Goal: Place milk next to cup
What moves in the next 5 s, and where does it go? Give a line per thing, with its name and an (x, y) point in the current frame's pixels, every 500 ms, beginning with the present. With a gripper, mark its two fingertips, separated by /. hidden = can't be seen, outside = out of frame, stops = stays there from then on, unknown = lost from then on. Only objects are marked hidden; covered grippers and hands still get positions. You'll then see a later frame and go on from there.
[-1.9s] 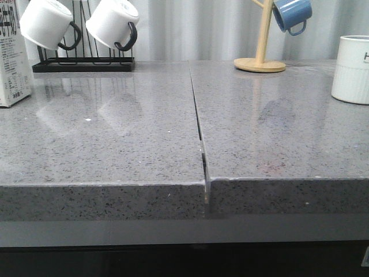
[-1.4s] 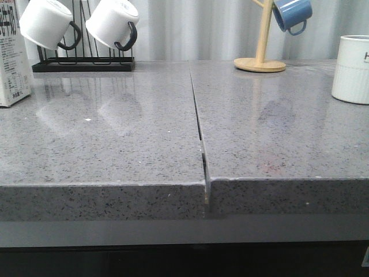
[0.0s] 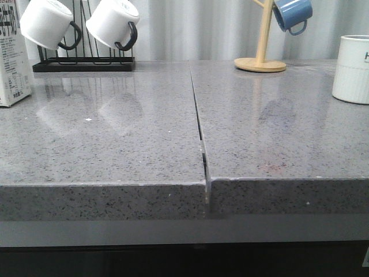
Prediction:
white HOME mug: (357, 69) (357, 69) (357, 69) (357, 69) (361, 65) (333, 47) (284, 36) (220, 46) (214, 62) (212, 72) (212, 74)
robot's right gripper: outside outside outside outside outside outside (304, 49)/(307, 49) (247, 64)/(249, 64) (241, 80)/(243, 80) (237, 81)/(247, 81) (255, 66)/(265, 66)

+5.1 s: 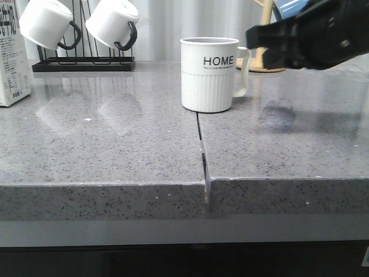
robot's left gripper: outside outside outside outside outside outside outside outside outside/(11, 41) outside/(39, 49) (2, 52)/(34, 50)
robot's right gripper: (266, 59)/(273, 60) (353, 1)/(353, 1) outside outside outside stops

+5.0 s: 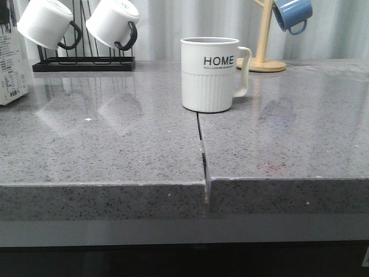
blue and white milk carton: (5, 51) (39, 31) (98, 30) (132, 41) (135, 45) (138, 49) stops
robot's left gripper: (2, 52)/(34, 50) (56, 26)/(86, 24) (129, 22)/(158, 16) (158, 43)/(186, 38) (153, 53)/(195, 45) (145, 47)/(192, 40) (109, 1)/outside (23, 29)/(24, 29) outside outside outside

